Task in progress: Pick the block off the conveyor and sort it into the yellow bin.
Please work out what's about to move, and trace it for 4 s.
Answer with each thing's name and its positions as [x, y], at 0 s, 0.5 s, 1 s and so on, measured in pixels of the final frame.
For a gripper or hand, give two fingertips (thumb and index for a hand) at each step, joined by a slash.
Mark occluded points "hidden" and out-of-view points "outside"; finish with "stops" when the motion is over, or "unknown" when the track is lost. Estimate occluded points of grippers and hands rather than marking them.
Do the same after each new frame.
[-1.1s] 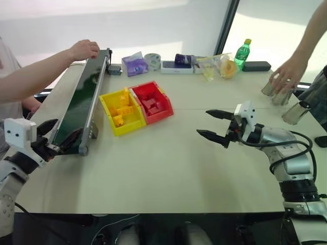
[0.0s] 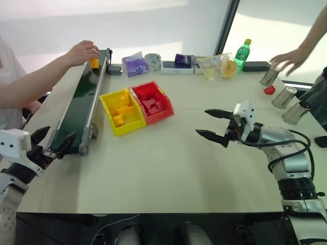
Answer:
yellow toy block: [94, 62] [90, 70] [88, 80] [83, 94] [78, 107] [72, 121] [80, 114] [105, 102] [120, 112]
left gripper: [50, 127]/[75, 132] [27, 135]/[57, 135] [30, 139]/[60, 138] [40, 131]/[70, 130] [51, 124]/[80, 123] [59, 122]/[84, 122] [71, 111]/[91, 111] [94, 94]/[114, 93] [106, 95]/[128, 93]
right gripper: [204, 111]/[196, 130] [199, 111]/[191, 131] [194, 116]/[188, 136] [194, 117]/[187, 137] [194, 118]/[187, 138] [193, 118]/[187, 139] [194, 117]/[187, 137] [195, 115]/[187, 135] [196, 115]/[188, 135]
hand on the left: [93, 55]/[99, 50] [34, 82]/[34, 86] [37, 90]/[42, 95] stops
hand on the right: [282, 66]/[270, 61] outside [278, 77]/[263, 76] [276, 81]/[264, 81] [274, 86]/[265, 86] [274, 89]/[265, 91] [275, 91]/[265, 94] [274, 89]/[265, 92] [273, 88]/[264, 91]

